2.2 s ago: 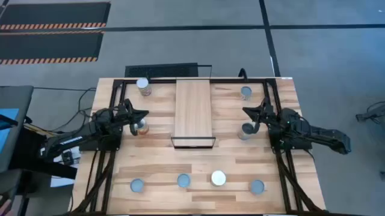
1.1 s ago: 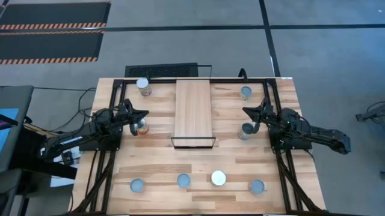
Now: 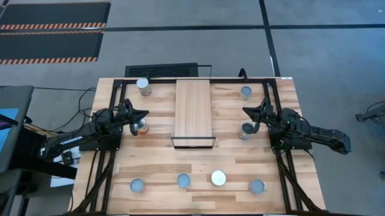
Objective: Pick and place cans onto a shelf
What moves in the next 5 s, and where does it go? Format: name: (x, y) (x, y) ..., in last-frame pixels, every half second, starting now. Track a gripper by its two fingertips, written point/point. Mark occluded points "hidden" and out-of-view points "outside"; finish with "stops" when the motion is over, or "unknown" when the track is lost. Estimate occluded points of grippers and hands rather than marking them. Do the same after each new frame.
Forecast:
tall silver-topped can: (246, 131) (246, 131) (246, 131) (246, 131) (246, 131) (246, 131) hidden hidden hidden hidden (203, 86)
robot's right gripper: (243, 109)/(243, 108) (243, 109)/(243, 108) (244, 107)/(245, 106) (244, 109)/(244, 108) (240, 118)/(240, 118) (245, 130)/(246, 128) (241, 132)/(246, 128) (243, 128)/(243, 128) (228, 107)/(228, 107) (209, 87)/(209, 87) (205, 86)/(205, 85)

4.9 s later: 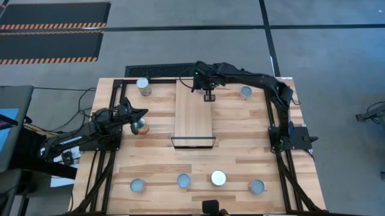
robot's right gripper: (205, 86)/(205, 86) (205, 86)/(205, 85) (205, 87)/(205, 87) (203, 88)/(203, 85) (206, 85)/(206, 85) (210, 97)/(210, 96) (218, 100)/(218, 100) (234, 98)/(234, 97) (244, 95)/(245, 94) (241, 96)/(244, 92) (243, 96)/(243, 96)

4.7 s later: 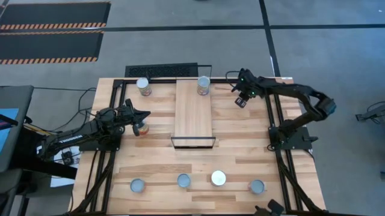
robot's left gripper: (151, 113)/(151, 113) (151, 113)/(151, 113) (151, 113)/(151, 113) (151, 113)/(151, 113) (151, 113)/(151, 113) (151, 114)/(151, 114) (151, 114)/(151, 114) (152, 114)/(152, 114) (153, 110)/(153, 110) (150, 104)/(150, 104) (146, 121)/(146, 121)
robot's right gripper: (241, 96)/(244, 93) (239, 97)/(239, 96) (210, 103)/(210, 103) (203, 105)/(203, 105) (202, 105)/(202, 103) (204, 100)/(204, 100) (218, 105)/(218, 105) (228, 107)/(228, 107) (231, 109)/(231, 109) stops

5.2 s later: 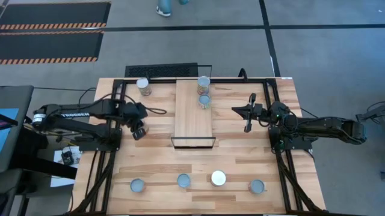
tall can with orange label: (141, 126) (141, 126) (148, 120) (172, 111) (192, 109) (204, 113) stops
robot's left gripper: (143, 124)/(144, 125) (143, 124)/(144, 128) (144, 125)/(144, 126) (165, 104)/(165, 104) (195, 110)/(195, 110) (202, 114)/(202, 114) (202, 114)/(202, 114) (203, 113)/(202, 115) (205, 113)/(205, 113) (207, 112)/(207, 112) (210, 112)/(210, 112)

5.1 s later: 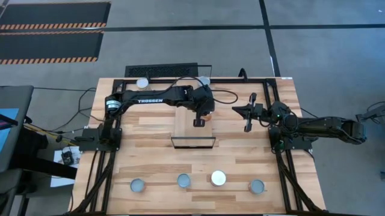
robot's left gripper: (209, 112)/(209, 112) (207, 110)/(207, 110) (204, 112)/(204, 112) (188, 112)/(188, 112) (182, 112)/(182, 112) (182, 113)/(182, 113) (182, 113)/(182, 113) (181, 112)/(181, 112) stops
robot's right gripper: (232, 108)/(232, 107) (232, 108)/(232, 107) (231, 113)/(231, 113) (233, 139)/(233, 139) (248, 174)/(249, 173) (252, 190)/(257, 185) (250, 189)/(254, 186) (245, 163)/(245, 163) (223, 122)/(223, 122) (208, 130)/(208, 129) (208, 132)/(208, 131)

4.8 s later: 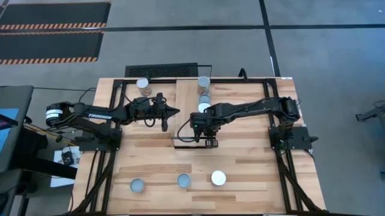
robot's left gripper: (180, 110)/(180, 110) (180, 110)/(180, 110) (180, 111)/(180, 111) (180, 111)/(180, 111) (179, 121)/(179, 121) (172, 139)/(172, 139) (181, 155)/(181, 155) (205, 172)/(205, 175) (215, 180)/(214, 184) (215, 179)/(213, 183) (214, 177)/(212, 181)
robot's right gripper: (208, 132)/(208, 131) (208, 133)/(208, 130) (213, 126)/(212, 122) (218, 120)/(218, 120) (224, 118)/(224, 118) (227, 119)/(227, 119) (227, 126)/(227, 126) (227, 133)/(227, 133) stops

